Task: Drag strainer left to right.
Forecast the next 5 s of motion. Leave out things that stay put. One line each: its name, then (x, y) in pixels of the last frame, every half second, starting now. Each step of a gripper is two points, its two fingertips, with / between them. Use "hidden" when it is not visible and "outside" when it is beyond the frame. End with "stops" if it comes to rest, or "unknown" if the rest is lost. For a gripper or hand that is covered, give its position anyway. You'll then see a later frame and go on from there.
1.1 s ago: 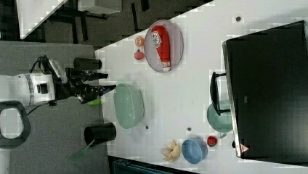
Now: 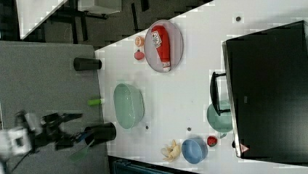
green oval strainer: (128, 106) (128, 106) (128, 106) (129, 106) (130, 107) (133, 107) (137, 106) (146, 105) (155, 104) (164, 102) (172, 101)
black robot gripper: (82, 115)/(90, 134) (102, 111)/(107, 129) (121, 107)/(125, 124) (132, 104)/(135, 120) (133, 101)/(137, 119) (136, 97)/(139, 116) (140, 95)/(144, 114) (150, 93)/(153, 114) (160, 91)/(162, 114) (171, 89)/(172, 112) (181, 88)/(182, 111)

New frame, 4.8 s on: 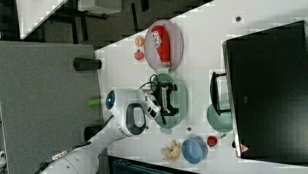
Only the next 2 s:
green oval strainer: (169, 101) (177, 101) (184, 101) stops
black robot gripper: (177, 88)/(179, 111) (186, 87)/(188, 111) (195, 86)/(197, 111) (184, 87)/(191, 108) (175, 87)/(184, 105)

